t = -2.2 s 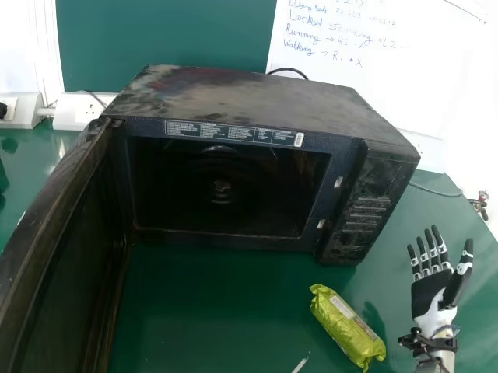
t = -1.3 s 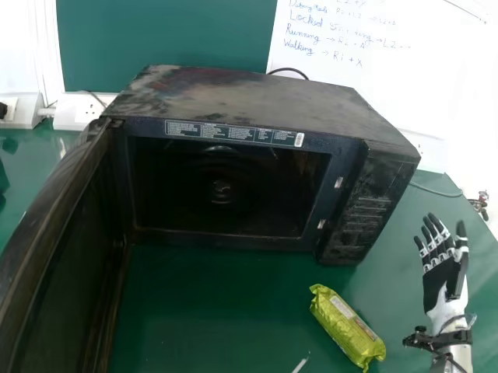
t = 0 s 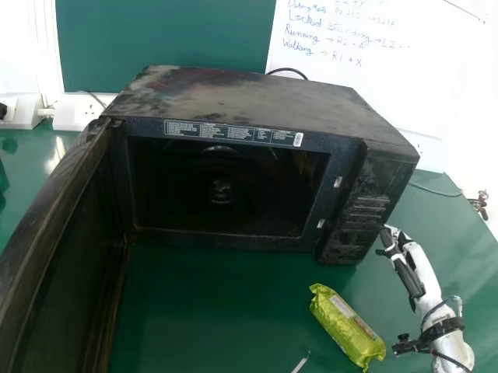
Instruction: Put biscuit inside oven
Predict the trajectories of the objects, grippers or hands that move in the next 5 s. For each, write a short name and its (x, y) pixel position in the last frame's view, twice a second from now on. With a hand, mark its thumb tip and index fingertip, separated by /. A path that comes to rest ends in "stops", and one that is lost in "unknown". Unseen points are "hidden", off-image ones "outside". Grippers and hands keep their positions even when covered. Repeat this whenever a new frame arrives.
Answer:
right robot hand: (384, 230)/(383, 226) (366, 249)/(368, 237) (351, 280)/(356, 263) (338, 297)/(350, 278) (327, 315)/(344, 293) (327, 330)/(348, 305) (326, 339)/(352, 310) (323, 344)/(353, 311) (328, 339)/(355, 309) (330, 340)/(357, 309) (331, 344)/(360, 309)

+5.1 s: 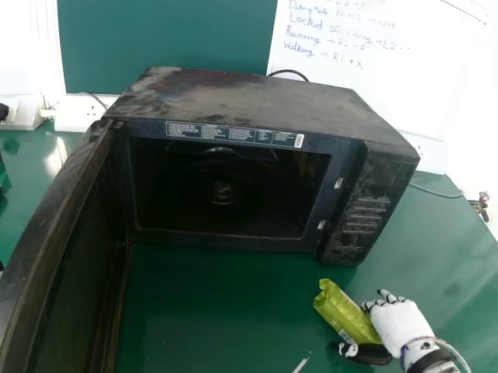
green biscuit packet: (349, 321) (346, 325) (346, 326) (346, 326) (346, 325) (347, 324) (346, 322) (345, 320) (341, 317) (338, 313) (332, 306)
right robot hand: (331, 345)/(360, 309) (319, 344)/(350, 306) (322, 332)/(350, 305) (321, 339)/(350, 305) (320, 343)/(349, 305) (323, 335)/(350, 305) (326, 328)/(350, 304) (326, 324)/(349, 303) (323, 320)/(347, 299) (319, 316)/(344, 295) (314, 309)/(338, 288)

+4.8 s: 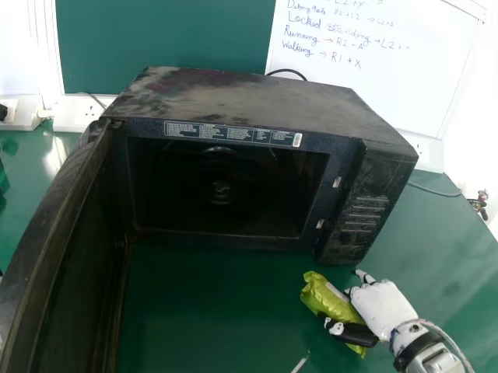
green biscuit packet: (338, 312) (323, 298) (307, 284) (283, 276) (264, 265) (256, 255) (255, 250) (254, 245) (253, 240) (252, 231) (251, 225)
right robot hand: (320, 314)/(344, 294) (305, 300)/(330, 278) (289, 287)/(316, 263) (266, 281)/(291, 256) (245, 270)/(270, 244) (237, 259)/(263, 235) (236, 254)/(261, 229) (235, 249)/(260, 225) (233, 243)/(259, 221) (233, 235)/(259, 213) (232, 227)/(258, 207)

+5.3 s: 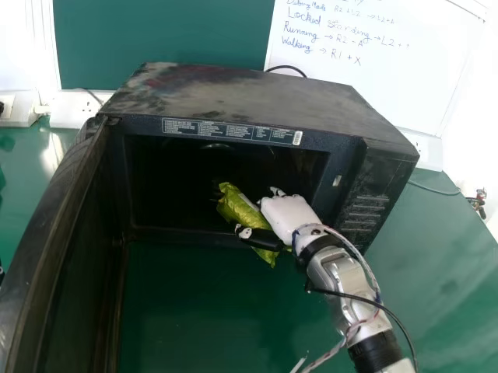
green biscuit packet: (250, 221) (247, 217) (244, 212) (241, 208) (239, 203) (238, 200) (236, 200) (234, 200) (232, 199) (230, 196) (223, 199)
right robot hand: (231, 223)/(257, 204) (228, 218)/(254, 200) (225, 214)/(251, 196) (222, 208)/(249, 192) (220, 204)/(246, 188) (218, 201)/(244, 186) (217, 201)/(242, 185) (215, 200)/(241, 184) (212, 198)/(238, 183) (210, 196)/(236, 180) (204, 196)/(232, 178)

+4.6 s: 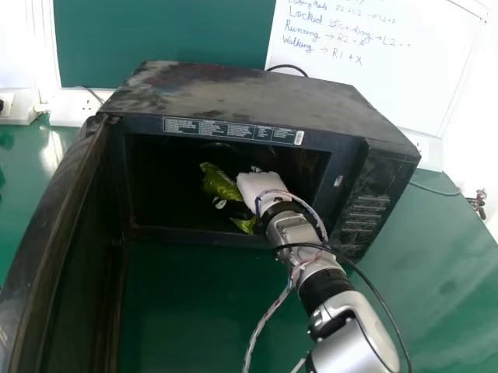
green biscuit packet: (230, 196) (222, 200) (221, 204) stops
right robot hand: (210, 196)/(236, 180) (202, 196)/(231, 178) (195, 199)/(226, 176) (197, 191)/(228, 172) (207, 180)/(232, 170) (204, 191)/(234, 175) (207, 200)/(234, 179) (217, 212)/(242, 190) (229, 236)/(254, 203) (238, 243)/(264, 207) (268, 255)/(297, 216)

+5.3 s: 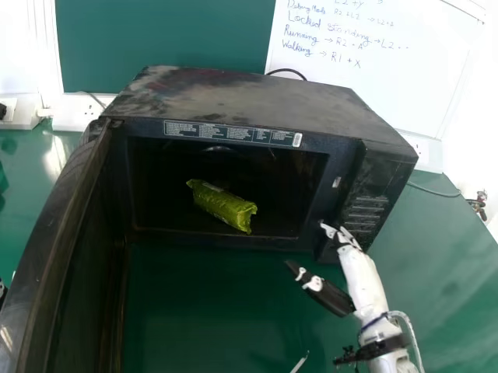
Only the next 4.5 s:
green biscuit packet: (223, 205) (223, 205) (223, 205) (223, 206) (225, 206) (233, 207) (231, 206) (228, 206) hidden hidden
black microwave door: (72, 274) (72, 274) (72, 274) (72, 275) (76, 275) (97, 276) (153, 273) (214, 257) (237, 240) (240, 235)
right robot hand: (286, 263)/(317, 222) (343, 252)/(360, 231) (363, 252)/(373, 238) (388, 253)/(389, 243) (407, 255)/(403, 248) (409, 255)/(404, 248) stops
left robot hand: outside outside outside outside outside outside (97, 335)/(111, 241) (134, 346)/(142, 236) (154, 350)/(153, 235) (164, 337)/(162, 233)

